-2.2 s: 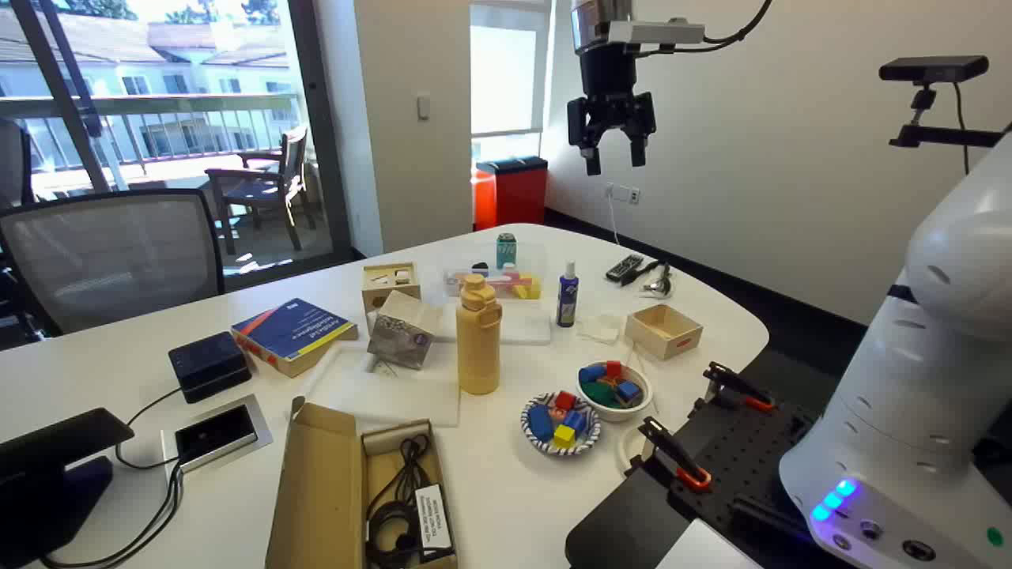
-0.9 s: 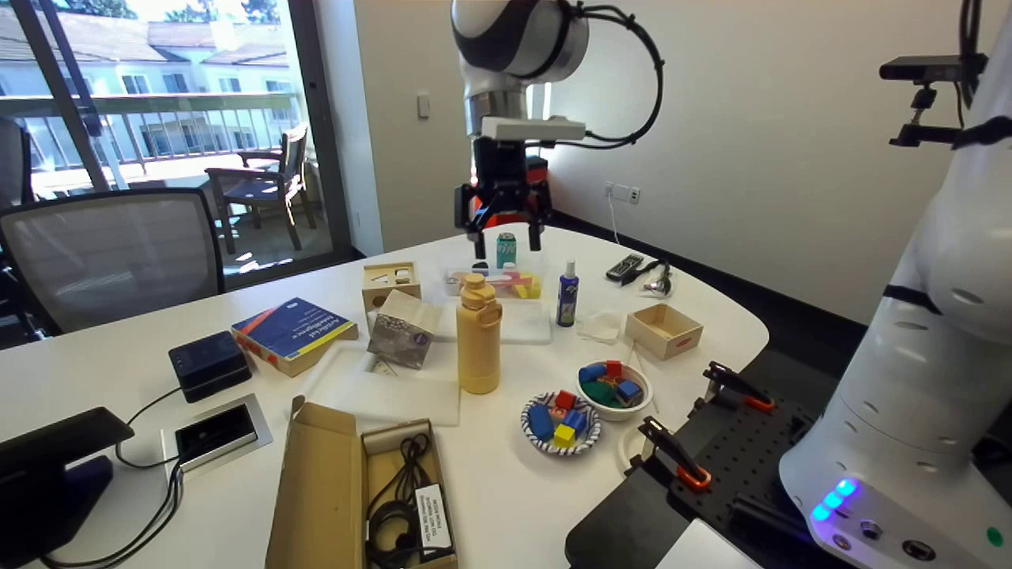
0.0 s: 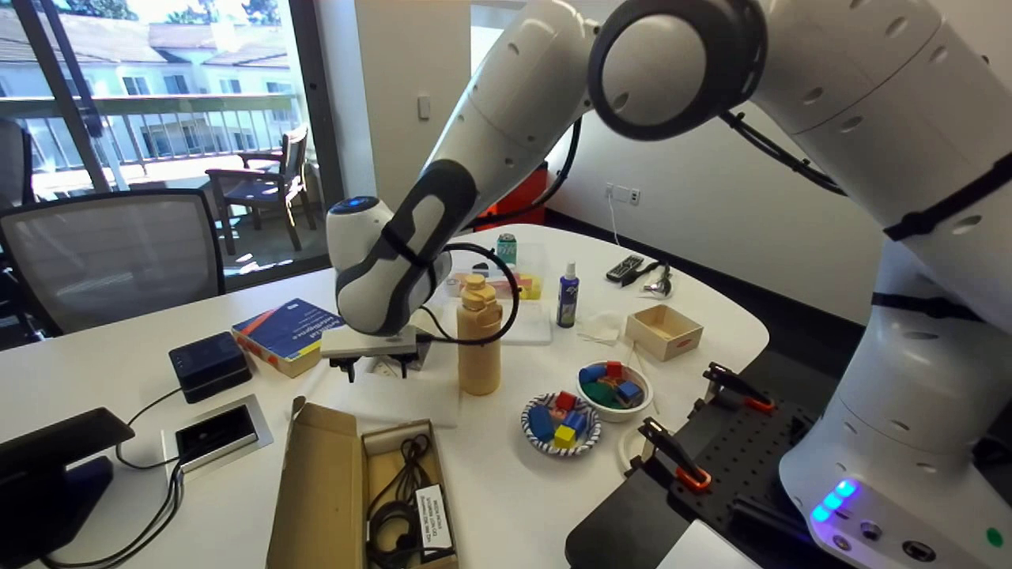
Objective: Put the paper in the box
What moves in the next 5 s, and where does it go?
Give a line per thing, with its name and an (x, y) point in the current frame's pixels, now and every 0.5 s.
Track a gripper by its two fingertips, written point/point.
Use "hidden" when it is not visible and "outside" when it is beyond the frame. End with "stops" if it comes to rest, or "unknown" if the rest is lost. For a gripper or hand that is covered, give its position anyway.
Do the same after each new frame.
white paper pad: (392, 384) (392, 384) (392, 384) (389, 386) (384, 387) (378, 387) (372, 386) (369, 386) stops
gripper: (402, 372)/(354, 377) (399, 375)/(355, 378) (422, 390)/(381, 392) (426, 411)/(386, 412) (412, 415)/(385, 415) (402, 418)/(380, 419) (383, 411)/(340, 413) (398, 402)/(356, 407) (405, 417)/(371, 425) (390, 418)/(367, 424) (385, 401)/(340, 411)

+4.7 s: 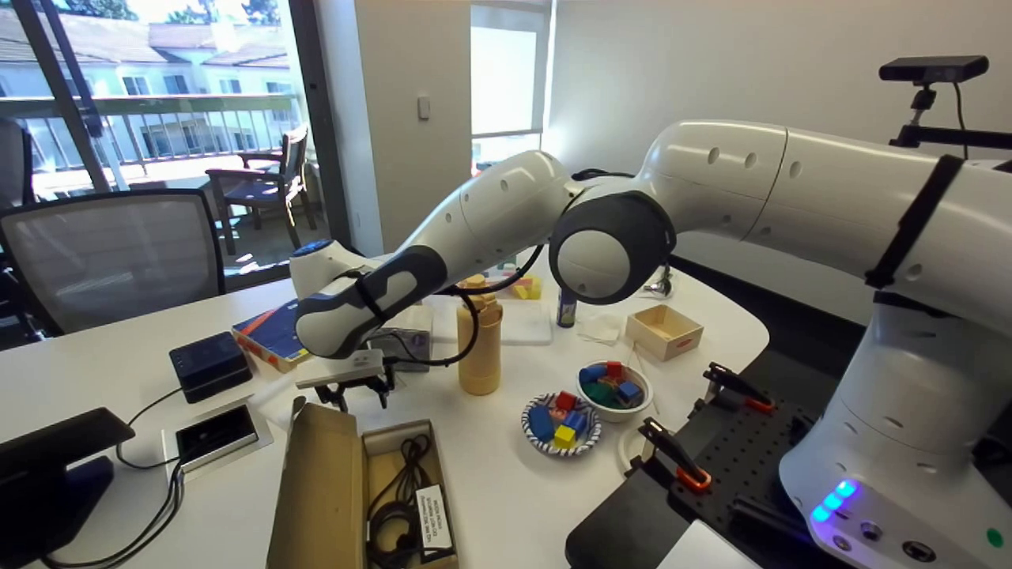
gripper: (382, 404)/(346, 412) (386, 409)/(346, 419) (375, 417)/(359, 421) (372, 419)/(369, 420) (377, 408)/(350, 414) (386, 394)/(343, 397) (392, 399)/(357, 391) (398, 409)/(368, 397) (402, 413)/(374, 400) (395, 413)/(378, 405) (390, 412)/(386, 410)

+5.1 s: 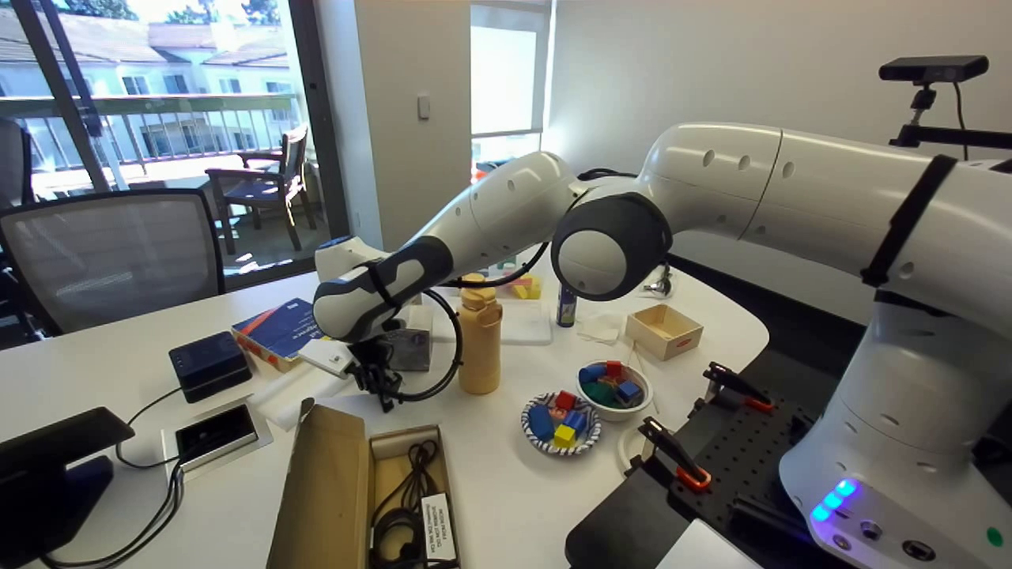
white paper pad: (354, 394) (349, 384) (323, 343) (316, 345) (320, 393) (336, 442) (358, 455) (380, 468) (394, 477) (401, 482) (397, 498)
gripper: (388, 409)/(384, 408) (366, 367)/(363, 366) (342, 325)/(339, 323) (330, 312)/(325, 312) (326, 365)/(321, 367) (349, 415)/(344, 417) (370, 453)/(365, 456) (393, 454)/(389, 457) (391, 429)/(387, 432) (383, 437)/(375, 445) (376, 437)/(341, 466)

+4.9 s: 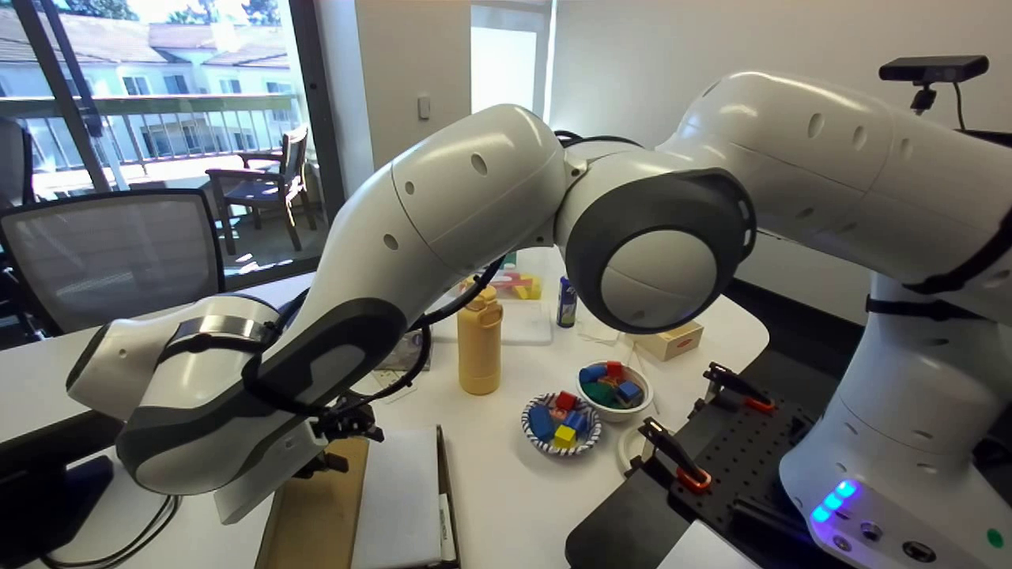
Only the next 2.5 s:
gripper: (378, 437)/(346, 464) (347, 442)/(295, 470) (357, 458)/(304, 479) (363, 475)/(307, 494) (372, 491)/(315, 508) (374, 493)/(316, 508)

